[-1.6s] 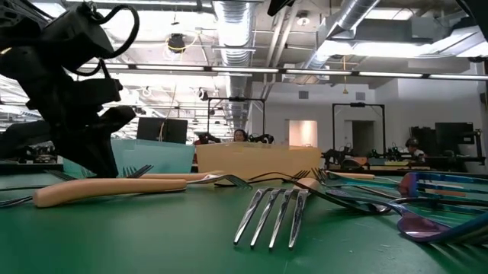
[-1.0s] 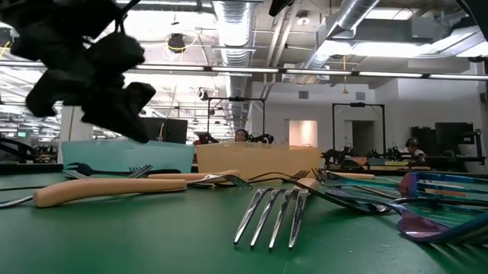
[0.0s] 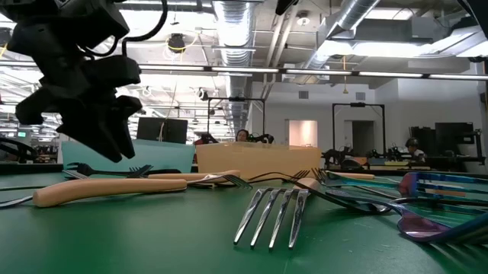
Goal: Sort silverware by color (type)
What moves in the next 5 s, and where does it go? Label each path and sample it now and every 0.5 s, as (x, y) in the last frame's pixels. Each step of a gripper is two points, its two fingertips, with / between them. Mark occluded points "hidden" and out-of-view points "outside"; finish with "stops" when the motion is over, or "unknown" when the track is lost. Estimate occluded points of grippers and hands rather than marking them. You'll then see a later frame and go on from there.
dark metal fork: (124, 172) (130, 164) (136, 157) (143, 149) (157, 86) (158, 32) (173, 13) (198, 27) (207, 34) (215, 40) (230, 52)
robot's left gripper: (130, 154)/(119, 157) (117, 170)/(105, 173) (112, 183)/(110, 184) (140, 152)/(140, 152) (168, 68)/(168, 68) (177, 19)/(177, 19) outside (211, 14)/(211, 14) (219, 25)/(219, 25) (221, 29)/(221, 29) (218, 48)/(219, 46)
robot's right gripper: (282, 12)/(281, 15) (281, 12)/(280, 15) (280, 12)/(278, 15) (288, 6)/(286, 9) outside outside outside/(262, 1) (222, 6)/(226, 15) (218, 3)/(222, 10) (221, 12)/(221, 13) (226, 33)/(226, 33)

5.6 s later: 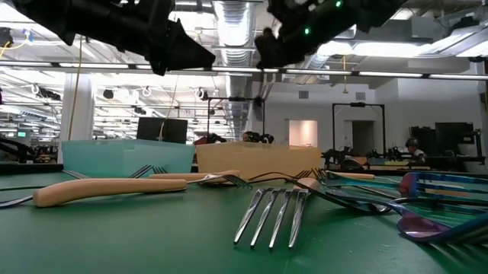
dark metal fork: (262, 80) (263, 103) (246, 128) (251, 128) (248, 132) (246, 137) (244, 142) hidden hidden hidden hidden
robot's left gripper: (209, 62)/(211, 58) (202, 69)/(204, 65) (189, 49)/(190, 43) (186, 51)/(188, 47) (184, 56)/(186, 52) (184, 59)/(185, 55) (182, 62)/(184, 58) (182, 62)/(184, 58) (182, 35)/(183, 28) (169, 33)/(169, 26) (167, 35)/(168, 27)
robot's right gripper: (260, 70)/(260, 69) (252, 92)/(253, 92) (240, 122)/(240, 122) (249, 136)/(250, 136) (248, 144)/(249, 144) (246, 149)/(247, 148) (242, 151)/(244, 150) (244, 153)/(247, 151) (234, 122)/(236, 121) (258, 36)/(259, 38) outside

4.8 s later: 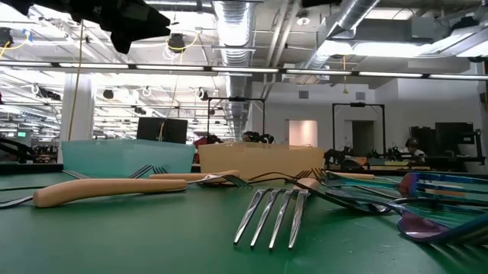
fork with wooden handle: (368, 178) (368, 178) (368, 178) (368, 178) (368, 178) (368, 178) (371, 158) (375, 138) (388, 113) (441, 65) (473, 37)
robot's left gripper: (168, 32)/(168, 25) (167, 35)/(168, 27) (167, 36)/(168, 27) (171, 49)/(171, 41) (174, 53)/(175, 46) stops
robot's right gripper: (302, 0)/(302, 4) outside (353, 98)/(355, 101) (358, 137)/(363, 137) (358, 166)/(365, 163) (358, 186)/(363, 183) (364, 188)/(366, 188) (362, 164)/(363, 164) (358, 107)/(359, 109) (388, 72)/(390, 79) outside

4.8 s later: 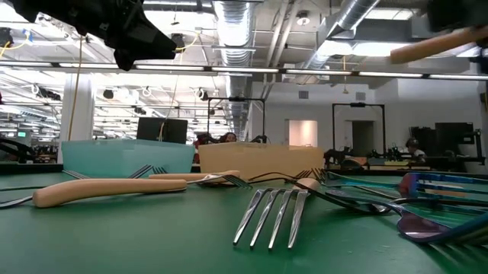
robot's right gripper: outside outside outside outside outside outside outside outside outside (458, 61)/(463, 75) (322, 61)/(327, 71)

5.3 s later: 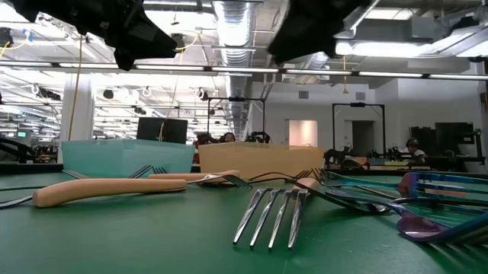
iridescent blue-teal fork: (412, 186) (412, 186) (412, 186) (412, 186) (412, 186) (412, 186) (412, 186) (412, 186) (417, 186) (401, 175) (334, 130)
iridescent purple fork: (418, 220) (418, 220) (418, 220) (418, 220) (418, 220) (418, 220) (418, 220) (418, 220) (440, 216) (443, 192) (360, 138)
black metal fork: (446, 202) (446, 202) (446, 202) (446, 202) (446, 202) (446, 202) (446, 202) (446, 202) (449, 204) (447, 192) (375, 146)
robot's left gripper: (173, 54)/(174, 47) (173, 54)/(174, 47) (173, 55)/(174, 48) (174, 55)/(174, 48) (177, 61)/(178, 54) (177, 61)/(178, 54) (174, 65)/(174, 57) stops
robot's right gripper: (265, 53)/(270, 62) (249, 107)/(252, 113) (246, 111)/(250, 117) (252, 123)/(257, 127) (300, 146)/(299, 151) (361, 153)/(362, 159) (379, 150)/(387, 157) (387, 186)/(396, 188) (401, 195)/(406, 195) (397, 189)/(398, 189) (326, 130)/(327, 130)

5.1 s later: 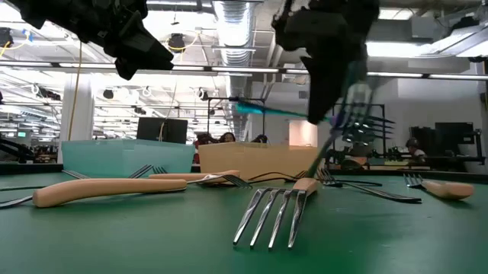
iridescent blue-teal fork: (319, 119) (282, 105) (246, 91) (210, 80) (172, 86) (146, 113) (152, 125) (146, 132) (146, 135) (147, 136) hidden
iridescent purple fork: (339, 126) (344, 148) (349, 170) (352, 188) stops
black metal fork: (357, 135) (378, 156) (399, 176) (416, 192) stops
fork with wooden handle: (281, 205) (278, 205) (275, 205) (273, 205) stops
robot's left gripper: (171, 66)/(171, 59) (170, 68)/(170, 62) (170, 68)/(170, 62) (166, 73)/(166, 67) (160, 80)/(160, 75) stops
robot's right gripper: (314, 123)/(314, 123) (280, 101)/(280, 101) (251, 95)/(251, 95) (206, 73)/(207, 73) (166, 90)/(166, 90) (148, 121)/(148, 121) (156, 131)/(156, 131) (151, 141)/(151, 141) stops

